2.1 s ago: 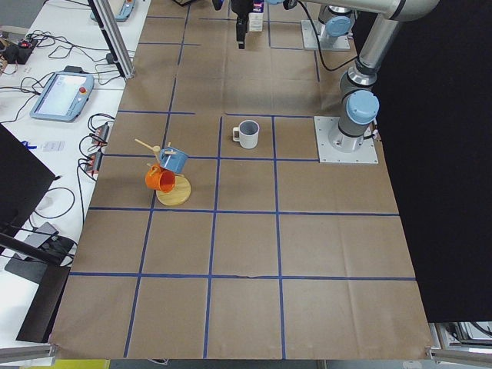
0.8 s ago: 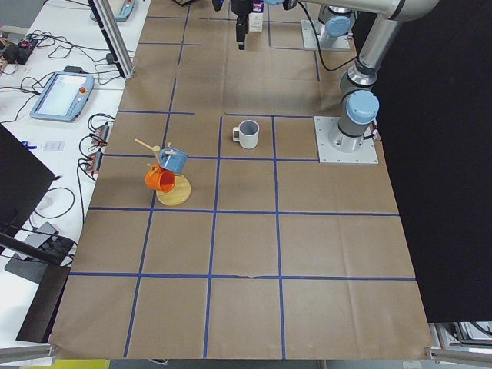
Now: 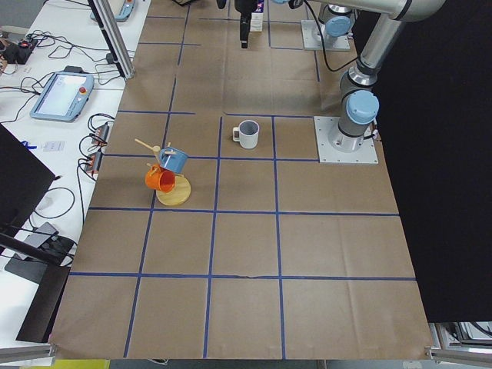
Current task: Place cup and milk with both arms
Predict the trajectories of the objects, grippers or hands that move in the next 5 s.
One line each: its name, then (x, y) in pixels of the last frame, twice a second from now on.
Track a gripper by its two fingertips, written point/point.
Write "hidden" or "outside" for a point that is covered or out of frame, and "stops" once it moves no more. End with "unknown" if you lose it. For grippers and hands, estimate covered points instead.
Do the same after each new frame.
white mug: (248, 134) (248, 134) (248, 134) (248, 134) (248, 134) (247, 133) (247, 132) (240, 124) (225, 108) (197, 83) (193, 78)
robot's left gripper: (244, 47)/(246, 32) (253, 73)/(255, 58) (249, 107)/(253, 93) (249, 129)/(253, 113) (244, 137)/(248, 121) (245, 141)/(249, 125) (245, 140)/(248, 130) (243, 133)/(244, 132) (221, 108)/(221, 108) (195, 85)/(195, 85) (183, 76)/(184, 75)

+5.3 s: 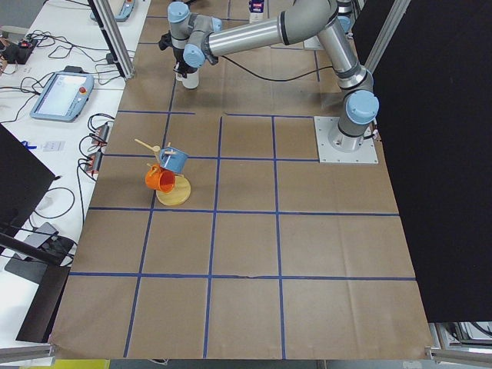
robot's left gripper: (185, 76)/(185, 76) (188, 78)/(188, 77) (189, 79)/(189, 78) (190, 78)/(190, 77) (191, 79)/(192, 77) (189, 74)/(196, 63) (204, 53)/(211, 39) (231, 35)/(235, 20) (240, 35)/(244, 20) (238, 38)/(241, 23) (237, 40)/(239, 24)
robot's right gripper: outside outside outside outside outside outside outside outside outside outside (258, 0)/outside

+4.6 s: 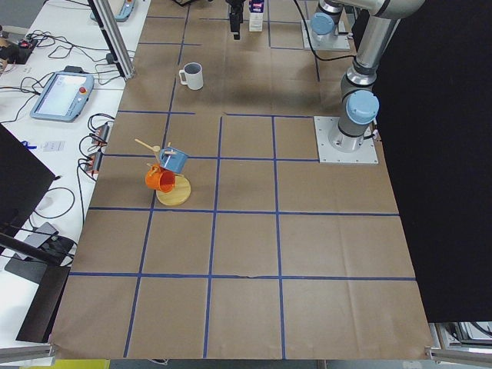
blue and white milk carton: (256, 15) (256, 15) (256, 14) (253, 10) (250, 6) (239, 10) (219, 22) (200, 34) (195, 43) (192, 50) (191, 52)
robot's left gripper: (237, 40)/(240, 24) (237, 40)/(238, 24) (232, 42)/(234, 26) (231, 46)/(232, 30) (230, 47)/(231, 31) stops
robot's right gripper: outside (259, 1)/outside (259, 2)/outside (259, 1)/outside outside outside outside (199, 25)/(198, 17) (194, 42)/(194, 34) (191, 48)/(192, 41) (191, 45)/(192, 33)

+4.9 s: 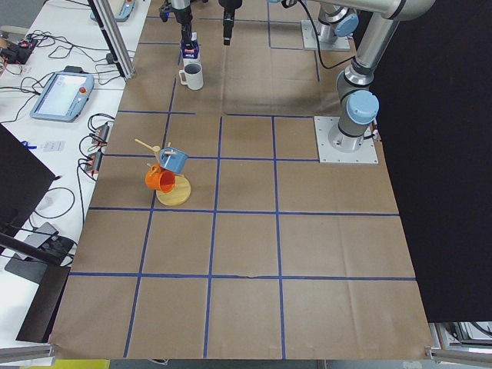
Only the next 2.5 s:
robot's right gripper: (191, 47)/(192, 36) (196, 29)/(196, 18) (216, 0)/outside outside outside outside

